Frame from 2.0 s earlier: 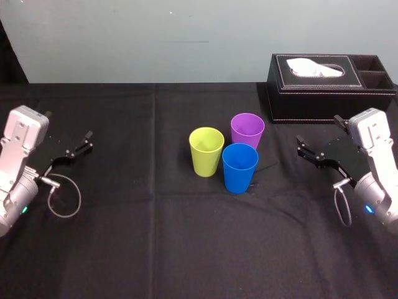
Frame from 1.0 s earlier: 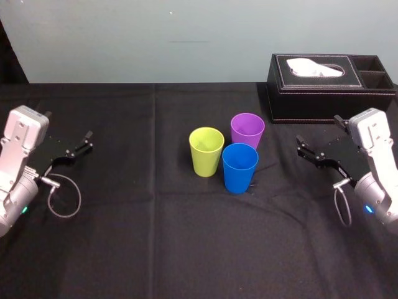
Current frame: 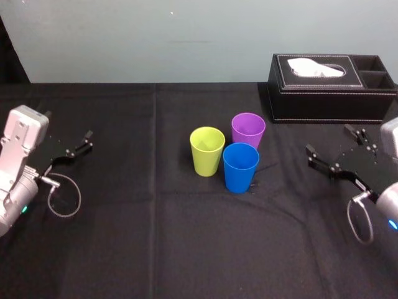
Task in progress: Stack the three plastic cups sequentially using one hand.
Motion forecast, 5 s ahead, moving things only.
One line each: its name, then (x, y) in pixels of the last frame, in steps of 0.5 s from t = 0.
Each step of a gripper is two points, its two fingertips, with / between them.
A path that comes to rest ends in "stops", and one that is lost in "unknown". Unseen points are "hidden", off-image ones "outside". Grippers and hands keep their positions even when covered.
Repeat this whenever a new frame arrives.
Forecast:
robot's right gripper: (308, 148)/(343, 130) (300, 196)/(330, 172) (273, 201)/(301, 180) (250, 192)/(278, 173) (236, 187)/(266, 167) (230, 184)/(259, 165) (224, 178)/(254, 158) (224, 175)/(255, 156) (220, 174)/(251, 156) (220, 171)/(251, 154) (219, 169)/(250, 152)

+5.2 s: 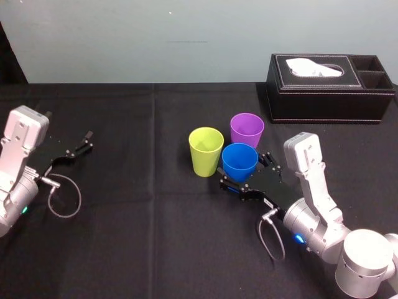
blue plastic cup: (239, 168) (239, 168) (239, 167) (239, 167) (239, 167) (240, 165) (242, 165) (246, 162) (248, 158) (250, 153) (251, 148)
robot's right gripper: (219, 170)/(250, 153) (219, 170)/(250, 153) (219, 170)/(250, 153) (222, 167)/(246, 154) (223, 167)/(245, 154) (224, 165)/(247, 153) (227, 164)/(249, 152) (230, 162)/(253, 150) (233, 159)/(257, 146) (234, 152)/(258, 139) (234, 147)/(258, 134)

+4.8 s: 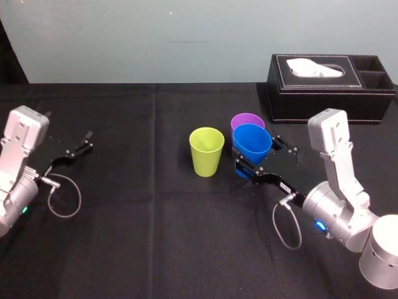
blue plastic cup: (251, 149) (251, 146) (251, 142) (250, 137) (250, 131) (250, 126) (250, 119) (252, 112) (252, 108) (253, 105) (254, 102)
robot's right gripper: (234, 149)/(258, 136) (234, 146)/(258, 133) (233, 142)/(258, 128) (233, 137)/(258, 123) (233, 131)/(258, 117) (233, 125)/(258, 112) (233, 118)/(258, 105) (235, 111)/(260, 99) (236, 106)/(261, 95) (237, 98)/(262, 88) (239, 98)/(264, 88)

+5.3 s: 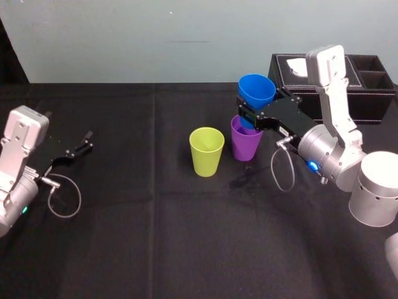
blue plastic cup: (255, 100) (253, 100) (253, 100) (252, 101) (251, 104) (250, 107) (249, 112) (248, 114) (247, 124) (247, 131) (247, 131)
robot's right gripper: (239, 98)/(264, 88) (238, 98)/(262, 88) (238, 97)/(262, 88) (236, 98)/(260, 89) (234, 100)/(258, 91) (235, 102)/(259, 93) (233, 109)/(256, 99) (233, 112)/(256, 102) (229, 113)/(261, 100) stops

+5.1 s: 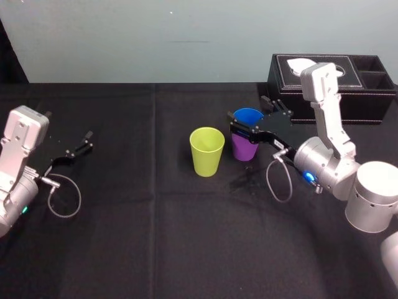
robot's right gripper: (228, 115)/(260, 101) (229, 128)/(260, 112) (227, 148)/(257, 130) (219, 164)/(249, 144) (216, 174)/(245, 153) (208, 177)/(237, 156) (202, 173)/(231, 153) (197, 170)/(227, 151) (196, 166)/(227, 148) (194, 162)/(225, 145) (192, 157)/(223, 141)

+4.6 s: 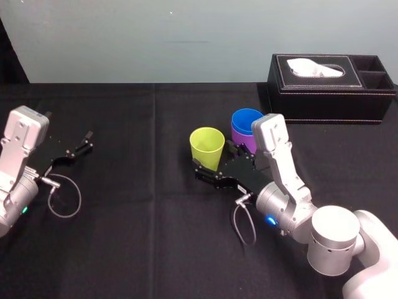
lime green plastic cup: (206, 151) (206, 151) (206, 151) (206, 151) (206, 151) (207, 150) (207, 147) (209, 141) (210, 133) (214, 123) (222, 107)
robot's right gripper: (194, 161)/(225, 145) (192, 156)/(223, 141) (192, 158)/(222, 143) (189, 159)/(220, 143) (190, 157)/(221, 142) (192, 156)/(217, 143) (194, 155)/(216, 143) (195, 148)/(217, 135) (197, 140)/(220, 127) (200, 129)/(223, 115) (208, 113)/(232, 100)

